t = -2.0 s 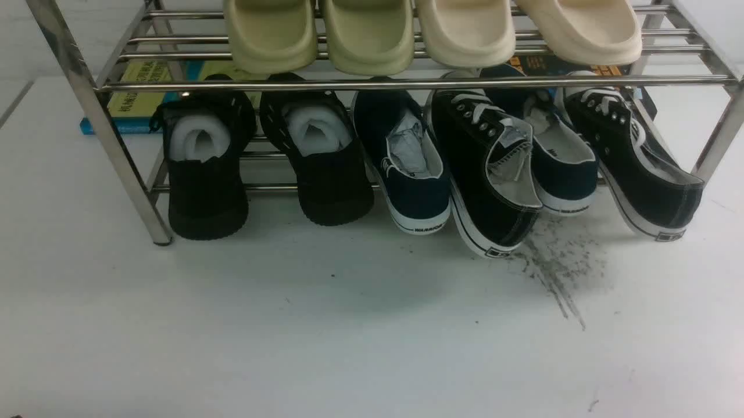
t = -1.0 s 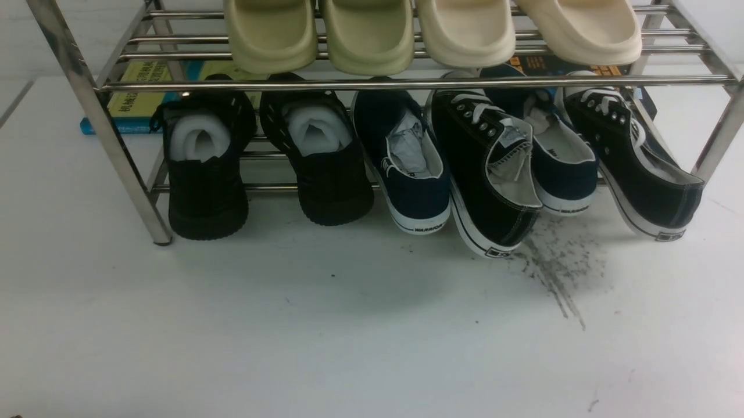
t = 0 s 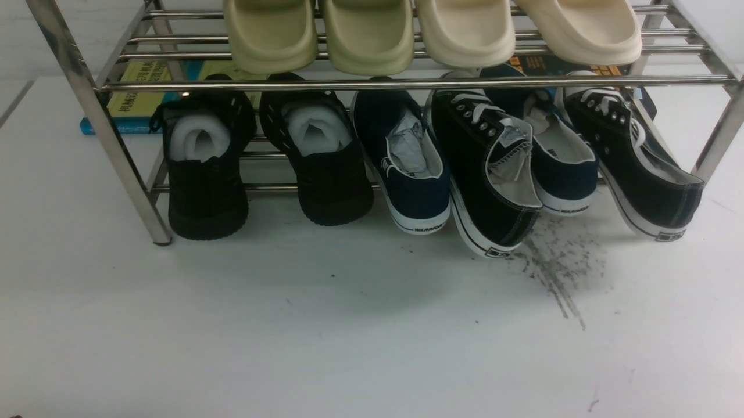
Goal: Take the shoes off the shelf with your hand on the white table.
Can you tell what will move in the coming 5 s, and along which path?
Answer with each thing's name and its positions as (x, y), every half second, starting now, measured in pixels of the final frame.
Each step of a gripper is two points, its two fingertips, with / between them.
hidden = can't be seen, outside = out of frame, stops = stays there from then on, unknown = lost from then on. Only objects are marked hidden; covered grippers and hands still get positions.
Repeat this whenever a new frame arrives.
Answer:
navy slip-on shoe: (544, 142) (544, 142) (544, 142) (544, 142) (544, 142) (544, 142) (544, 142) (544, 142) (549, 140) (564, 134) (581, 131)
robot's right gripper: outside (740, 391)/outside outside outside (630, 255)/(631, 254) (591, 194)/(608, 183) (550, 173)/(576, 150) (542, 177)/(566, 153) (552, 176)/(559, 168) (574, 158)/(577, 156) (594, 147)/(598, 145)

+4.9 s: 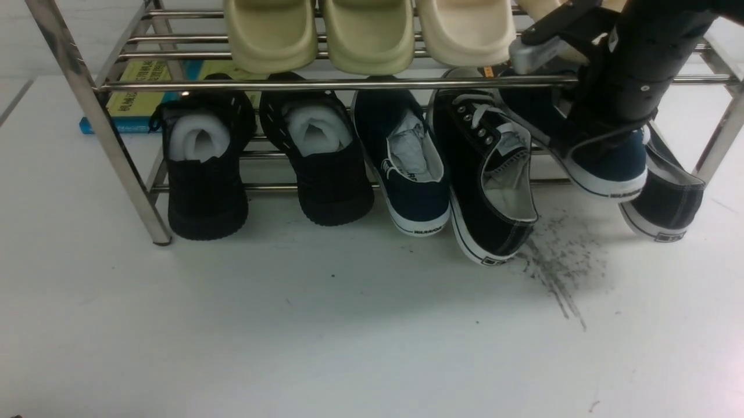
navy slip-on shoe: (577, 132) (600, 127) (620, 150) (628, 164) (614, 148) (611, 139) (616, 142) (621, 138) (617, 134) (623, 134) (623, 139)
navy slip-on shoe: (402, 158) (401, 160) (402, 187) (407, 181) (419, 166) (424, 160) (419, 178) (425, 168) (430, 162) (430, 166) (430, 169)
black sneaker with white laces: (484, 170) (482, 173) (484, 207) (489, 199) (500, 181) (505, 174) (500, 193) (506, 183) (511, 176) (511, 182) (510, 185)
metal shoe rack: (407, 99) (407, 101) (409, 122) (413, 118) (424, 105) (429, 100) (423, 114) (428, 108) (435, 101) (435, 105) (435, 109)
robot's right gripper: (586, 152)/(590, 149) (604, 128)/(608, 126) (625, 99)/(630, 97) (633, 144)/(638, 141) (599, 137)/(603, 134) (603, 119)/(607, 117) (615, 97)/(620, 94) (617, 113)/(621, 110) (609, 116)/(613, 113) (620, 97)/(625, 94) (625, 98)/(629, 95)

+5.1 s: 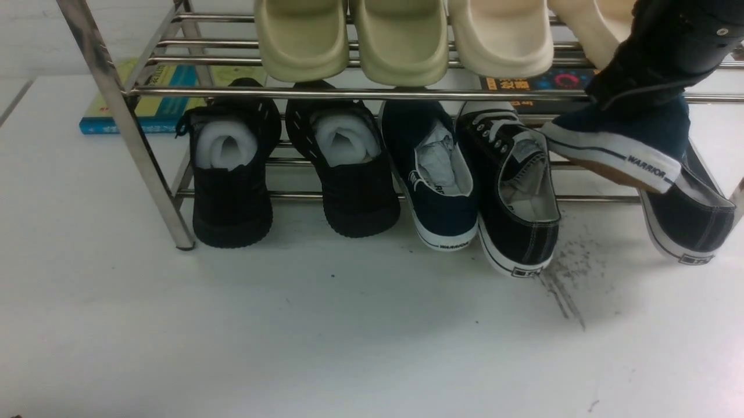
navy slip-on shoe: (623, 140) (641, 151) (658, 161) (672, 242) (642, 373) (586, 411) (541, 379) (525, 366) stops
robot's left gripper: outside outside outside outside outside outside outside outside outside outside/(72, 400) (69, 416)/(67, 395)
robot's right gripper: (618, 107)/(623, 105) (616, 195)/(620, 192) (665, 150)/(670, 147) (727, 230)/(732, 226) outside outside outside outside outside (636, 289)/(638, 288) (685, 174)/(685, 174)

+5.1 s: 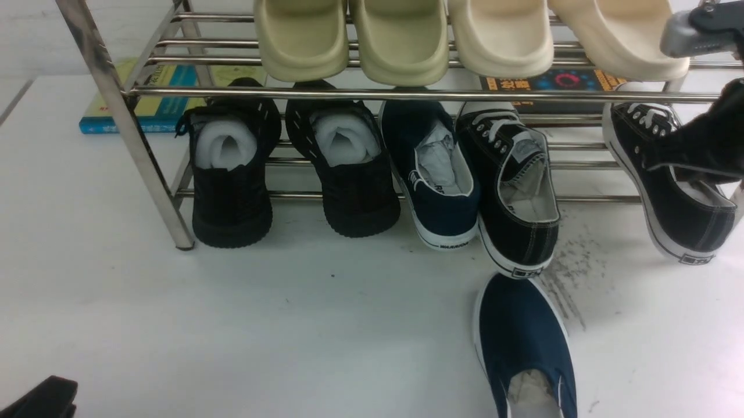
navy slip-on shoe: (430, 170) (434, 164) (438, 159) (438, 159) (438, 159) (439, 159) (442, 159) (443, 157) (437, 161) (429, 169) (423, 185)
black sneaker with white laces: (510, 186) (514, 180) (518, 173) (518, 173) (518, 173) (518, 173) (520, 176) (526, 180) (535, 186) stops
robot's left gripper: (63, 408)/(63, 388) (82, 373)/(82, 373) (145, 262)/(169, 250) (348, 220)/(386, 209) (416, 182)/(470, 170) (426, 180)/(475, 167) (439, 183)/(466, 175) (436, 170)/(442, 168) (413, 175)/(419, 173) (401, 181)/(406, 180) (400, 196)/(406, 195)
robot's right gripper: (677, 169)/(677, 169) (616, 130)/(616, 130) (609, 106)/(609, 106) (607, 108)/(607, 108) stops

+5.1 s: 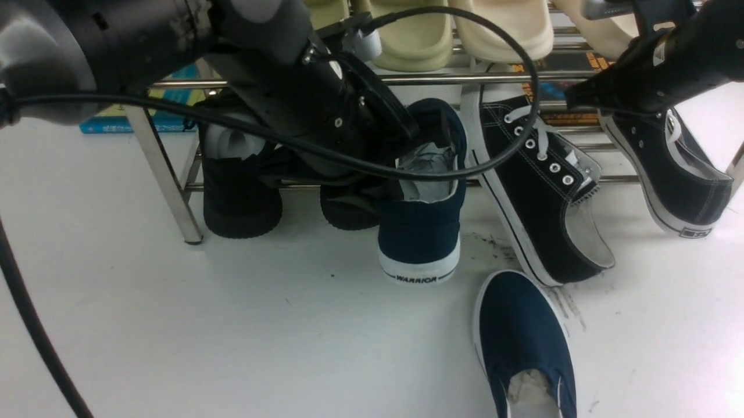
navy slip-on shoe: (422, 190) (410, 204) (412, 232) (439, 306) (325, 336) (391, 360) (432, 371) stops
black sneaker with white laces: (535, 188) (522, 187) (510, 186) stops
robot's left gripper: (395, 204)/(401, 203) (376, 217)/(382, 216) (359, 225)/(366, 225) (401, 340)/(409, 341) outside outside outside (391, 396)/(459, 384) (252, 312)/(325, 295) (217, 298)/(234, 295) (223, 295)/(224, 295)
robot's right gripper: (602, 105)/(606, 104) (602, 106)/(606, 105) (602, 106)/(606, 105) (602, 106)/(606, 105) (602, 106)/(606, 105) (601, 106)/(606, 105) (601, 106)/(606, 105) (601, 107)/(608, 106) (626, 79)/(664, 73) outside outside

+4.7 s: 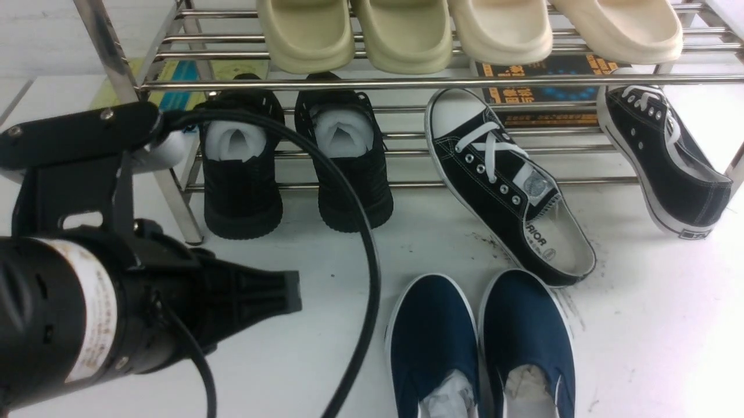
robot's left gripper: (225, 297)/(225, 297) (223, 294)/(224, 294) (224, 295)/(224, 295) (221, 295)/(224, 295) (216, 283)/(219, 283) (98, 332)/(99, 333) (218, 368)/(219, 370) (245, 411)/(248, 415) (131, 389)/(137, 390) outside outside

